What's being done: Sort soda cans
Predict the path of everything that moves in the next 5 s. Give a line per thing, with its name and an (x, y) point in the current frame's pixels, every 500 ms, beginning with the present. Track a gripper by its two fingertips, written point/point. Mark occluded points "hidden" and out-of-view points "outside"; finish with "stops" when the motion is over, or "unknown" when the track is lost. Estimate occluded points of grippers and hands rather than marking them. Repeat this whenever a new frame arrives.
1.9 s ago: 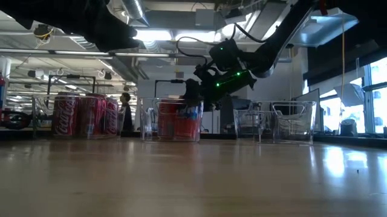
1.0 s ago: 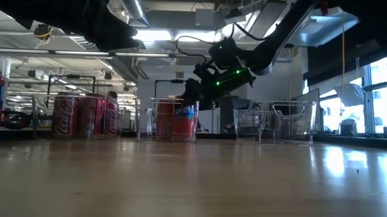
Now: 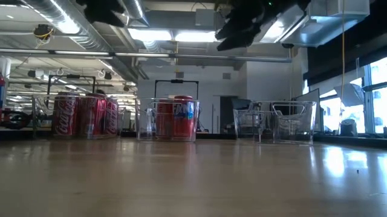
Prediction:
red Fanta can: (0, 105) (0, 105) (0, 105) (0, 105) (0, 105) (0, 106) (0, 106) (17, 85) (109, 37) (145, 69) (152, 93)
robot's left gripper: (123, 26)/(123, 14) (112, 36)/(110, 25) (106, 58)/(110, 54) (58, 66)/(56, 56) (9, 66)/outside outside outside (17, 69)/(8, 61) (100, 30)/(100, 19) (139, 59)/(139, 57) (151, 80)/(152, 80)
robot's right gripper: (216, 39)/(218, 50) (225, 51)/(220, 62) (228, 62)/(223, 70) (231, 70)/(226, 77) (229, 74)/(225, 81) (228, 74)/(224, 81) (228, 73)/(223, 81) (228, 73)/(224, 82) (229, 73)/(224, 82) (230, 78)/(226, 85) (229, 78)/(226, 84)

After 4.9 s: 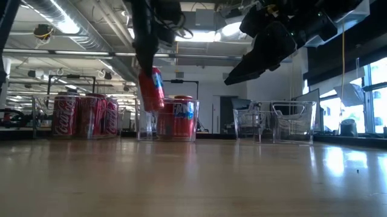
red Fanta can: (152, 89) (152, 109) (156, 112) (158, 115) stops
robot's left gripper: (148, 76)/(149, 76) (150, 95)/(151, 96) (152, 98)/(153, 98) (155, 102)/(157, 102) (152, 94)/(155, 94) (146, 47)/(149, 42) (143, 33)/(142, 22) (151, 45)/(146, 34) (153, 47)/(146, 32) (159, 46)/(151, 28) (159, 46)/(151, 27)
robot's right gripper: (229, 77)/(226, 84) (228, 78)/(226, 84) (228, 78)/(226, 84) (228, 78)/(226, 84) (228, 78)/(226, 84) (241, 47)/(237, 63) (251, 22)/(242, 52) outside/(286, 31) outside outside outside

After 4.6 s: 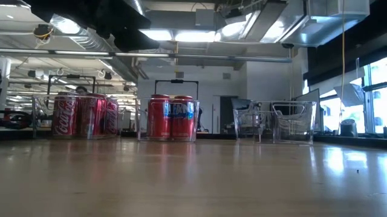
white and orange can: hidden hidden hidden hidden hidden hidden (357, 63) (295, 66) (268, 91) (273, 116) (269, 119)
robot's right gripper: outside outside outside outside outside outside (365, 53)/(363, 58) (290, 63)/(301, 64) (265, 88)/(278, 89) (269, 115)/(281, 114) (263, 121)/(278, 119)

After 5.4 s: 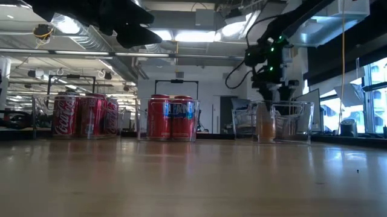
robot's right gripper: (270, 111)/(283, 109) (286, 74)/(298, 75) (340, 7)/(346, 30) outside outside outside outside outside outside outside outside

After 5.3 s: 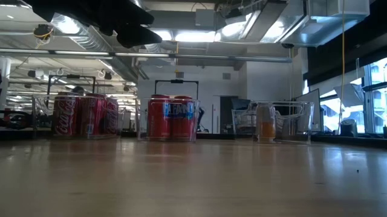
white and coral can: hidden hidden (276, 78) (280, 101) (282, 120) (277, 122) (272, 122) stops
robot's left gripper: (162, 40)/(153, 22) (162, 40)/(153, 22) (161, 38)/(151, 20) (161, 38)/(151, 19) (161, 38)/(151, 19) (161, 38)/(151, 19) (161, 38)/(151, 19) (158, 43)/(149, 22) (148, 55)/(143, 34) (85, 40)/(83, 11) outside
robot's right gripper: outside (294, 47)/(296, 47) (277, 75)/(282, 70) (276, 100)/(283, 97) (279, 115)/(287, 112) (275, 116)/(286, 112) (278, 102)/(287, 99) (275, 59)/(282, 65) (268, 22)/(260, 42) (277, 26)/(260, 46) (270, 25)/(252, 45)

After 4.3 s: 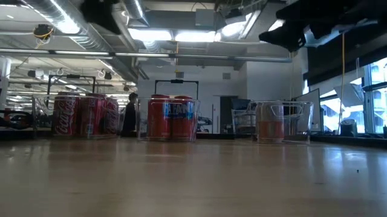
white and orange can: hidden hidden hidden hidden hidden hidden hidden (119, 48) (163, 83) (182, 102) (181, 109)
robot's left gripper: (122, 34)/(119, 6) (30, 35)/outside outside outside outside outside outside (112, 42)/(118, 25) (167, 70)/(173, 60) (165, 93)/(170, 86) (166, 100)/(172, 93)
robot's right gripper: (274, 17)/(259, 38) (271, 24)/(254, 45) (269, 33)/(250, 52) (267, 29)/(248, 48) (270, 22)/(248, 43) (270, 23)/(248, 44) (278, 35)/(254, 59) (307, 44)/(277, 66) (317, 49)/(292, 70) (316, 55)/(293, 73) (317, 57)/(294, 74)

